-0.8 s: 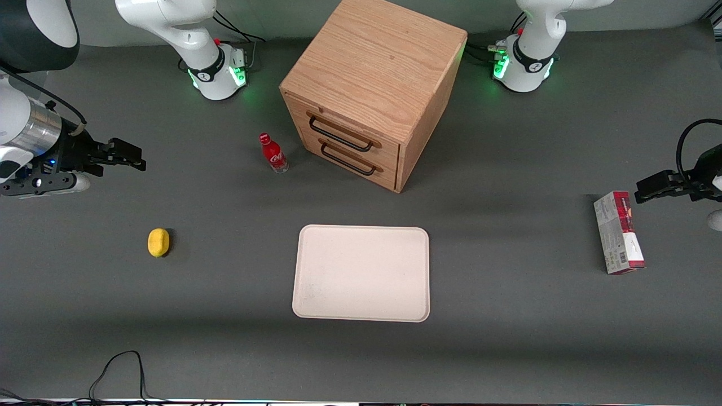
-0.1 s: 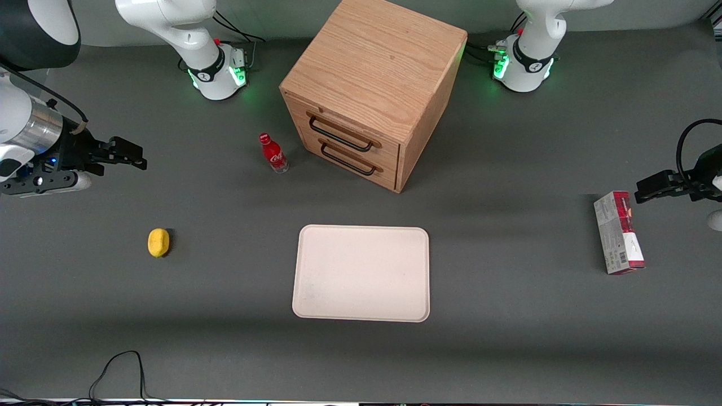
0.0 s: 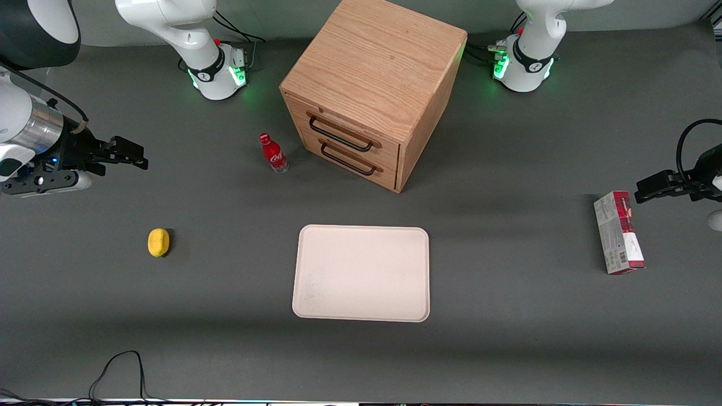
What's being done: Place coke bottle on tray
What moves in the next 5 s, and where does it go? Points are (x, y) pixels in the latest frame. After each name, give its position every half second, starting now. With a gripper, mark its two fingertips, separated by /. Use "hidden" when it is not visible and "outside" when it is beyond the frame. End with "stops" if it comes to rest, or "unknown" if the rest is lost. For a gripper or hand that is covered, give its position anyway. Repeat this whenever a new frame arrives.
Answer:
gripper: (107, 172)/(146, 166) (129, 174)/(168, 166) (140, 174)/(179, 166) (191, 158)/(230, 152) (210, 145)/(247, 140) (231, 137)/(264, 132) (241, 141)/(272, 137) (249, 141)/(278, 138) (254, 142)/(276, 139) (261, 142)/(271, 141) (258, 141)/(268, 140)

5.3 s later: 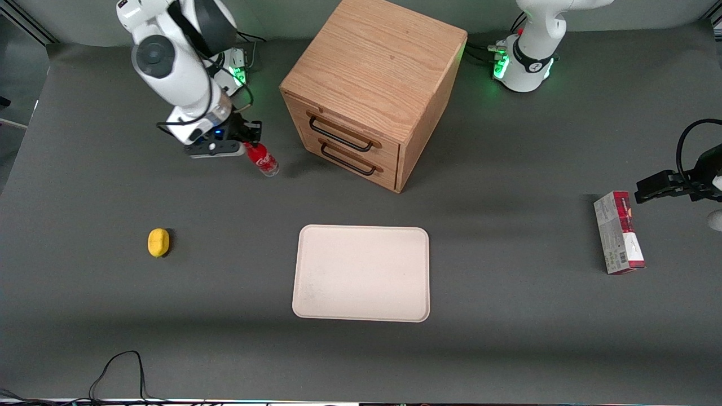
red coke bottle: (261, 157) (235, 186) (237, 228) (253, 264) (278, 289) (299, 292) stops
gripper: (245, 145)/(256, 144) (215, 173)/(228, 173) (210, 220)/(224, 220) (236, 264)/(249, 264) (267, 280)/(279, 280) (284, 283)/(295, 283) (284, 283)/(301, 284) (274, 283)/(309, 284) (260, 275)/(296, 275) (179, 232)/(217, 228) (132, 201)/(169, 196)

